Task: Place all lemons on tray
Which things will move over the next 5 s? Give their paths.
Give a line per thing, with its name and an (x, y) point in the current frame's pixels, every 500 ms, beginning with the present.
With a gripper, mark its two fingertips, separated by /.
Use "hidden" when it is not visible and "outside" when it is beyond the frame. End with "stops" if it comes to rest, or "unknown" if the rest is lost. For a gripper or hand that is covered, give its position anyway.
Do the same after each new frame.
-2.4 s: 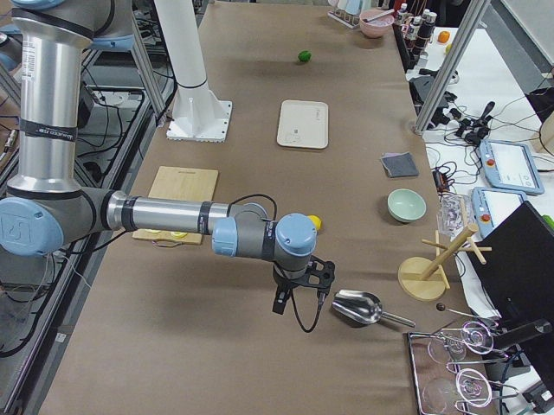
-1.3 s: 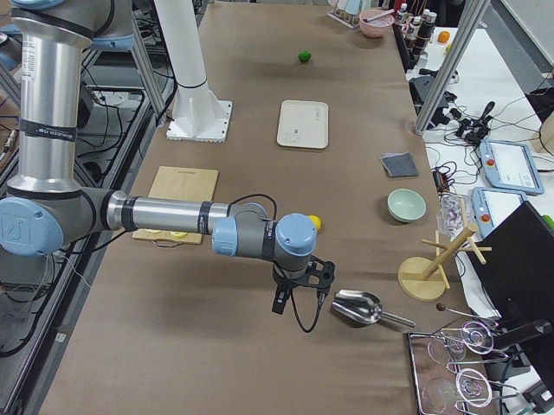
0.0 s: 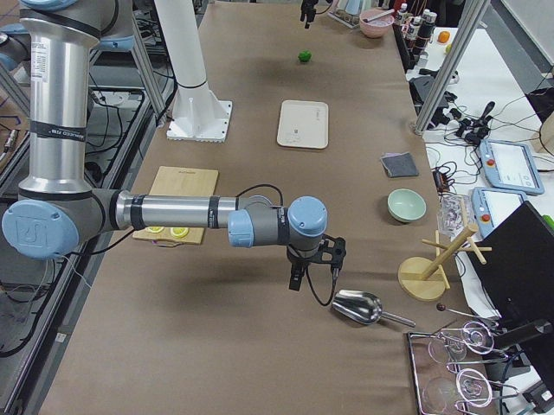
yellow lemon: hidden (308, 225) (308, 225) (308, 225) (308, 225) (308, 223) (308, 219) (312, 198) (319, 163) (324, 131) (316, 131)
green lemon: (305, 56) (305, 56) (305, 56) (305, 56) (305, 55) (309, 50) (318, 41) (327, 42) (334, 52) (341, 61) hidden
left gripper: (294, 290)/(296, 274) (316, 263)/(316, 248) (322, 244)/(321, 230) (321, 239)/(320, 226) (319, 237)/(318, 223) (317, 234)/(316, 220) (316, 229)/(315, 216) (318, 207)/(318, 195) (323, 171)/(322, 160) (326, 138)/(325, 129) (317, 138)/(317, 128)
right gripper: (307, 29)/(302, 22) (309, 43)/(305, 36) (311, 53)/(306, 46) (310, 55)/(306, 48) (309, 55)/(306, 49) (313, 51)/(311, 45) (323, 42)/(321, 36) (332, 43)/(329, 36) (340, 53)/(336, 46) (346, 63)/(342, 57) (341, 73)/(337, 67)

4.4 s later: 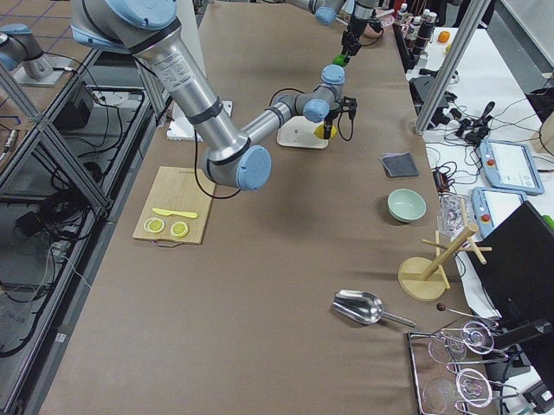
yellow lemon: (325, 131) (317, 131) (308, 131) stops
green lemon: (341, 61) hidden hidden hidden hidden hidden hidden (315, 107) stops
left gripper: (327, 138)/(326, 129) (318, 138)/(318, 128) (309, 137)/(310, 127) (312, 140)/(313, 131) (324, 147)/(325, 137) (336, 154)/(336, 143) (331, 197)/(331, 184) (323, 244)/(323, 230) (321, 280)/(320, 264) (320, 292)/(319, 277) (319, 295)/(318, 279)
right gripper: (346, 61)/(343, 55) (341, 72)/(338, 66) (336, 83)/(333, 76) (332, 91)/(328, 83) (327, 96)/(324, 89) (323, 102)/(319, 94) (327, 89)/(323, 80) (332, 73)/(328, 64) (330, 46)/(327, 37) outside outside

